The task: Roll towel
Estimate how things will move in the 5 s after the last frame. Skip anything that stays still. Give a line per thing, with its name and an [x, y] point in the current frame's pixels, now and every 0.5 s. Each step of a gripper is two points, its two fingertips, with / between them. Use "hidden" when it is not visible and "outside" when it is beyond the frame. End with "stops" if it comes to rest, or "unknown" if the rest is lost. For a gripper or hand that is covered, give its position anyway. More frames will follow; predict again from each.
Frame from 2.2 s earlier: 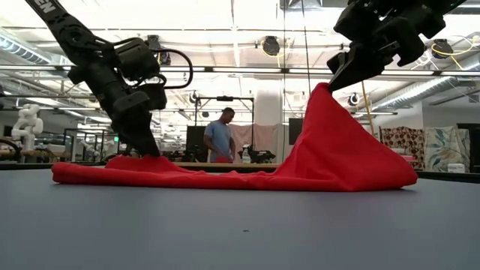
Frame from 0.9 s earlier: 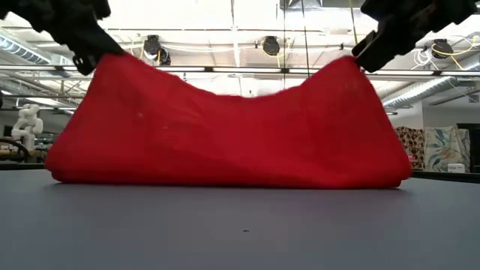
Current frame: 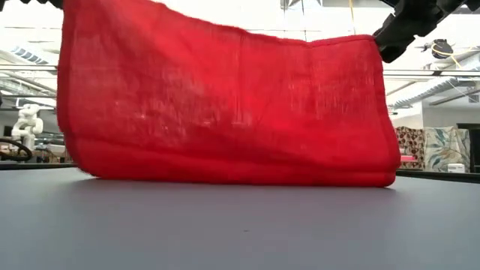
red towel: [223, 107] [221, 111] [217, 127] [214, 138] [217, 115] [236, 98] [231, 115] [226, 131] [222, 146] [223, 148] [224, 150]
robot's left gripper: outside outside [119, 68]/[119, 68] [122, 45]/[122, 44] outside outside [70, 37]/[70, 37] [93, 72]/[93, 71] [106, 85]/[107, 85] [110, 105]/[111, 104] [115, 110]/[116, 110]
robot's right gripper: [375, 42]/[375, 42] [365, 43]/[365, 43] [356, 92]/[356, 92] [354, 89]/[354, 89] [406, 60]/[406, 60] outside [397, 61]/[397, 61] [365, 105]/[365, 105] [348, 104]/[348, 104] [341, 131]/[341, 131] [358, 127]/[358, 127]

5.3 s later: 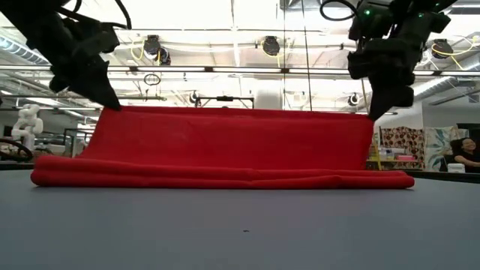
red towel: [225, 151] [222, 158] [237, 148] [231, 152] [227, 158] [232, 158] [241, 150] [252, 125] [251, 119] [244, 141] [241, 152]
robot's left gripper: [118, 109]/[118, 108] [115, 124]/[116, 124] [130, 86]/[130, 85] [121, 104]/[121, 104] [116, 123]/[116, 123] [116, 136]/[117, 136] [137, 70]/[138, 69] [113, 28]/[113, 26] [103, 34]/[103, 32] [110, 78]/[110, 77] [120, 105]/[120, 105]
robot's right gripper: [374, 120]/[374, 120] [355, 140]/[355, 140] [385, 110]/[385, 110] [364, 115]/[364, 115] [361, 136]/[361, 136] [349, 151]/[349, 151] [390, 102]/[390, 102] [417, 61]/[417, 61] [419, 65]/[419, 65] [384, 100]/[384, 100] [377, 111]/[377, 111]

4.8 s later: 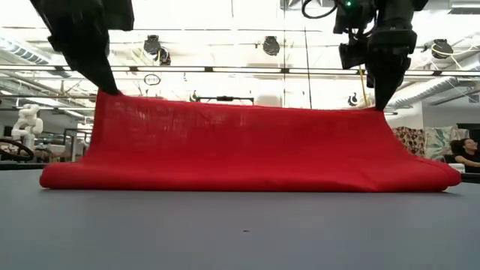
red towel: [241, 149] [240, 156] [239, 168] [242, 172] [245, 173] [243, 173] [248, 176] stops
robot's left gripper: [117, 95]/[117, 95] [127, 107]/[127, 106] [135, 120]/[136, 120] [148, 127]/[148, 127] [148, 127]/[148, 127] [152, 125]/[153, 125] [153, 122]/[156, 123] [163, 82]/[168, 79] [147, 132]/[153, 127] [150, 134]/[158, 129] [148, 170]/[156, 166]
robot's right gripper: [380, 110]/[380, 110] [365, 117]/[365, 117] [355, 141]/[355, 141] [349, 149]/[349, 149] [360, 149]/[361, 149] [369, 149]/[370, 149] [370, 98]/[372, 100] [373, 91]/[375, 94] [363, 93]/[366, 97] [355, 102]/[359, 104] [350, 110]/[354, 113]

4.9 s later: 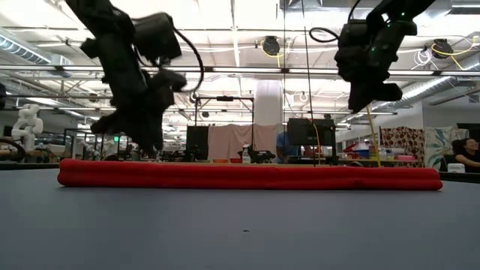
red towel: [248, 176] [252, 176] [238, 176] [225, 176] [212, 176] [209, 175] [209, 175] [209, 175] [219, 171] [230, 166] [233, 164]
robot's left gripper: [152, 155]/[160, 150] [145, 190]/[152, 187] [131, 180]/[137, 176] [150, 113]/[157, 108] [115, 137]/[127, 133] [107, 165]/[117, 165] [96, 175]/[105, 175] [105, 178]/[108, 178] [134, 154]/[135, 154] [175, 114]/[175, 114] [175, 104]/[175, 104]
robot's right gripper: [350, 109]/[354, 112] [349, 108]/[353, 112] [346, 103]/[349, 106] [331, 100]/[335, 104] [328, 95]/[332, 100] [330, 93]/[334, 97] [331, 94]/[335, 98] [331, 94]/[335, 98] [318, 83]/[321, 88] [256, 73]/[258, 80] [211, 85]/[212, 104]

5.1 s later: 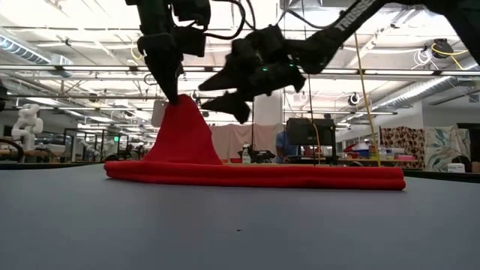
red towel: [233, 164] [233, 164] [235, 164] [236, 163] [239, 164] [242, 163] [248, 162] [237, 134] [215, 86] [224, 85] [255, 115]
robot's left gripper: [175, 103]/[175, 103] [175, 102]/[175, 102] [180, 101]/[180, 101] [142, 101]/[145, 97] [125, 144]/[130, 137] [122, 169]/[126, 165] [132, 177]/[132, 177] [180, 79]/[180, 79] outside outside outside
robot's right gripper: [201, 87]/[203, 104] [192, 100]/[192, 111] [189, 106]/[189, 108] [191, 111]/[191, 111] [193, 111]/[193, 111] [193, 111]/[193, 111] [194, 112]/[194, 112] [223, 70]/[223, 70] outside outside outside

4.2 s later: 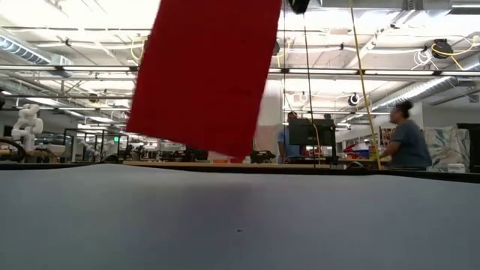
red towel: [206, 67] [237, 97] [267, 127] [289, 151] [282, 154] [274, 157] [269, 161] [273, 164] [275, 167] [285, 170] [287, 171]
robot's left gripper: outside outside [215, 18]/[215, 18] [223, 71]/[223, 71] outside [197, 19]/[197, 19] [220, 106]/[220, 106] [224, 125]/[224, 125] [220, 127]/[222, 128] [221, 132]/[231, 126] [234, 170]/[244, 165]
robot's right gripper: outside outside [297, 39]/[297, 39] [284, 85]/[284, 85] outside [260, 35]/[260, 35] [258, 127]/[258, 127] [264, 142]/[264, 142] [271, 144]/[271, 144] [273, 144]/[273, 144] [278, 147]/[278, 148]

